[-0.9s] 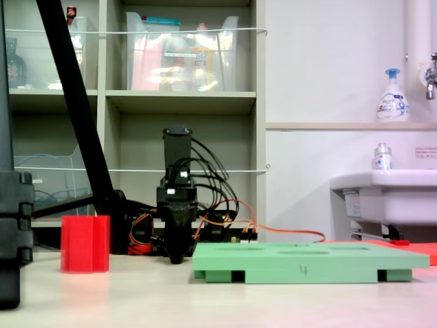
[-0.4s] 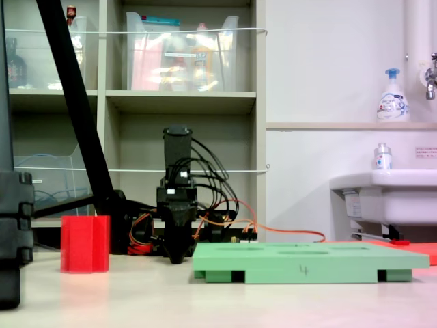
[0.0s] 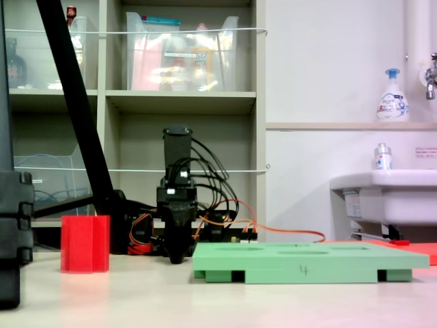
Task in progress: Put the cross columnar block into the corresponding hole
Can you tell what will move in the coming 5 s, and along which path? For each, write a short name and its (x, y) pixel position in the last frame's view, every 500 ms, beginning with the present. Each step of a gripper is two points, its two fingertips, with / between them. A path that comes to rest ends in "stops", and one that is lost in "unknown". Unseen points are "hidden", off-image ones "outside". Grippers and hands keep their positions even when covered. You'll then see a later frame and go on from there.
red cross-shaped block: (85, 244) (85, 244) (85, 244) (85, 244) (85, 244) (85, 244) (85, 244) (86, 242) (95, 232) (118, 210) (198, 205)
black robot gripper: (176, 260)/(177, 262) (152, 236)/(179, 262) (135, 240)/(171, 260) (98, 185)/(152, 218) (66, 167)/(134, 207) (48, 200)/(122, 242) (36, 218)/(114, 253) (48, 223)/(114, 246) (68, 217)/(124, 231) (99, 193)/(149, 205) (178, 193)/(227, 199)

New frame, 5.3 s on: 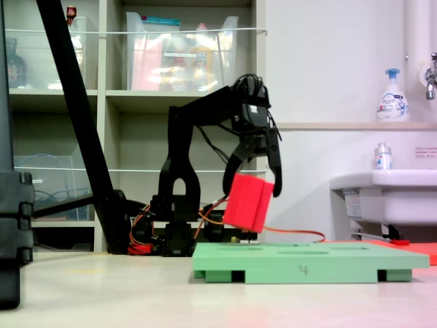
red cross-shaped block: (248, 203) (271, 209) (294, 216) (292, 225) (290, 231) (288, 237) (287, 241) stops
black robot gripper: (227, 195)/(276, 196) (248, 201)/(297, 202) (269, 207)/(319, 207) (268, 215)/(318, 217) (260, 209)/(317, 221) (252, 204)/(317, 226) (240, 179)/(311, 204) (202, 80)/(260, 105) (172, 116)/(199, 142) (174, 220)/(181, 229) (176, 260)/(178, 262)

